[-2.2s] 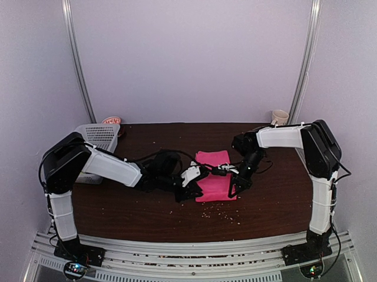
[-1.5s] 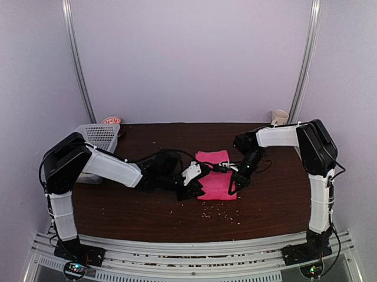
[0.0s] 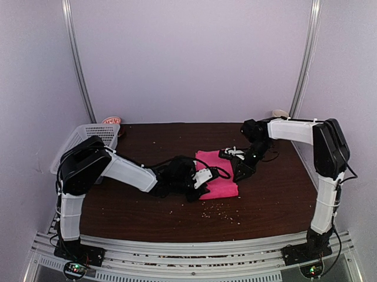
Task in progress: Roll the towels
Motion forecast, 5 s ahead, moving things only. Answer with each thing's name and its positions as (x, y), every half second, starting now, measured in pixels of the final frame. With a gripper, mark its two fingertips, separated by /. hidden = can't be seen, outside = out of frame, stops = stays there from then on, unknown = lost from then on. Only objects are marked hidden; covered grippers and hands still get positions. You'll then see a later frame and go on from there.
pink towel: (216, 175) (216, 175) (217, 174) (217, 174) (217, 174) (216, 175) (216, 177) (218, 178) (220, 179) stops
robot's left gripper: (206, 187)/(209, 192) (207, 188)/(209, 193) (210, 188)/(212, 194) (210, 188)/(212, 193) (209, 188)/(211, 193) (203, 184)/(208, 196) (192, 182)/(195, 203) (199, 189)/(199, 208) (206, 192)/(205, 210) (208, 197)/(208, 203) (210, 202)/(210, 203)
robot's right gripper: (235, 181)/(235, 177) (247, 195)/(245, 182) (243, 203)/(240, 187) (236, 199)/(234, 186) (235, 196)/(234, 188) (233, 192)/(233, 191) (230, 196)/(230, 195) (235, 199)/(235, 198) (237, 198)/(236, 197) (237, 199)/(237, 198) (239, 200)/(238, 195)

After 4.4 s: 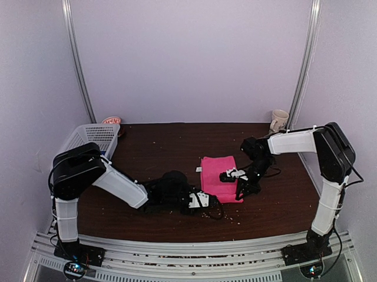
robot's left gripper: (208, 196)/(208, 204) (210, 202)/(210, 203) (211, 197)/(211, 198) (209, 199)/(209, 199) (209, 196)/(210, 196) (210, 196)/(210, 196) (209, 195)/(210, 197) (205, 191)/(209, 196) (199, 186)/(204, 193) (190, 185)/(194, 197) (191, 185)/(193, 202)
robot's right gripper: (237, 199)/(237, 198) (239, 200)/(238, 197) (244, 194)/(241, 183) (243, 202)/(239, 186) (236, 209)/(231, 194) (234, 207)/(230, 192) (233, 205)/(230, 191) (230, 200)/(228, 187) (228, 194)/(227, 184) (225, 188)/(225, 185) (226, 195)/(226, 193)

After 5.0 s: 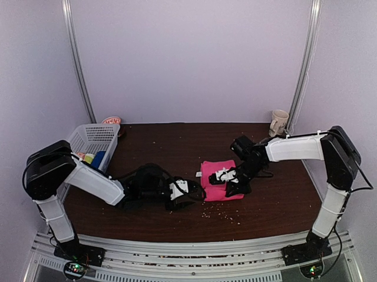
robot's left gripper: (192, 186)/(195, 203) (204, 192)/(204, 209) (208, 197)/(208, 209) (209, 202)/(209, 202) (210, 203)/(210, 204) (211, 195)/(211, 195) (209, 196)/(210, 197) (208, 195)/(208, 196) (206, 194)/(207, 195) (195, 192)/(198, 202) (190, 184)/(194, 201)
robot's right gripper: (226, 196)/(226, 194) (226, 199)/(226, 197) (227, 201)/(227, 199) (229, 202)/(228, 198) (237, 199)/(233, 186) (244, 208)/(238, 190) (235, 206)/(229, 189) (232, 204)/(227, 188) (229, 201)/(226, 187) (224, 192)/(223, 187) (222, 197)/(221, 193)

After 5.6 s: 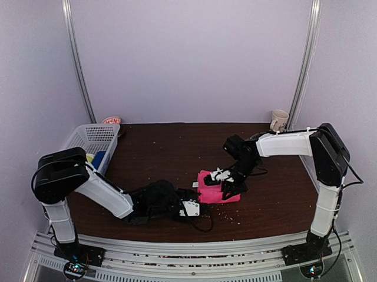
robot's left gripper: (200, 194)/(200, 212) (206, 191)/(206, 209) (207, 197)/(206, 207) (209, 204)/(209, 205) (210, 201)/(210, 203) (211, 199)/(211, 201) (210, 197)/(210, 198) (208, 194)/(209, 199) (189, 186)/(193, 201) (194, 188)/(197, 207) (199, 187)/(202, 207)
robot's right gripper: (223, 200)/(222, 196) (224, 201)/(223, 198) (225, 202)/(224, 199) (229, 202)/(225, 193) (241, 202)/(236, 185) (235, 204)/(230, 185) (230, 204)/(225, 187) (227, 198)/(226, 190) (226, 196)/(224, 189) (224, 191)/(223, 185) (224, 192)/(222, 187)

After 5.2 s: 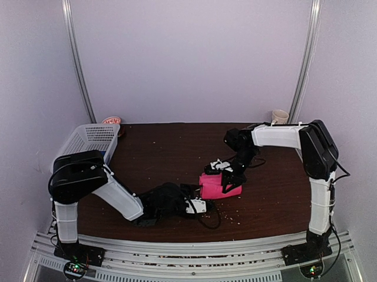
pink towel: (220, 186) (222, 191) (223, 191) (224, 190) (224, 186) (224, 183) (224, 182) (223, 182) (222, 182) (222, 185) (225, 191)
robot's left gripper: (201, 186)/(204, 206) (206, 186)/(208, 206) (209, 199)/(209, 203) (212, 200)/(212, 202) (215, 195)/(215, 197) (216, 190)/(216, 191) (215, 190)/(216, 190) (215, 189)/(216, 190) (201, 186)/(206, 193) (196, 177)/(203, 194) (205, 180)/(214, 201)
robot's right gripper: (224, 193)/(223, 189) (227, 198)/(225, 195) (227, 199)/(225, 195) (234, 197)/(229, 185) (243, 198)/(237, 182) (239, 193)/(235, 177) (235, 191)/(230, 177) (232, 191)/(229, 182) (229, 186)/(228, 182) (227, 187)/(225, 184) (231, 194)/(229, 192)

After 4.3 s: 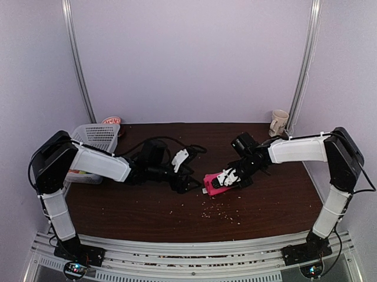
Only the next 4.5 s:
pink towel: (221, 183) (224, 189) (226, 195) (226, 197) (226, 197) (227, 196) stops
robot's left gripper: (194, 173)/(201, 186) (205, 182)/(211, 203) (205, 177)/(217, 194) (215, 180)/(223, 189) (217, 190)/(222, 195) (220, 191)/(225, 193) (221, 191)/(227, 194) (221, 190)/(227, 194) (222, 190)/(226, 193) (224, 192)/(226, 193)
robot's right gripper: (228, 186)/(226, 183) (229, 192)/(228, 190) (234, 197)/(232, 195) (235, 197)/(233, 195) (236, 197)/(233, 194) (236, 195)/(233, 192) (235, 193)/(233, 191) (235, 192)/(232, 190) (235, 193)/(231, 188) (235, 191)/(230, 184)

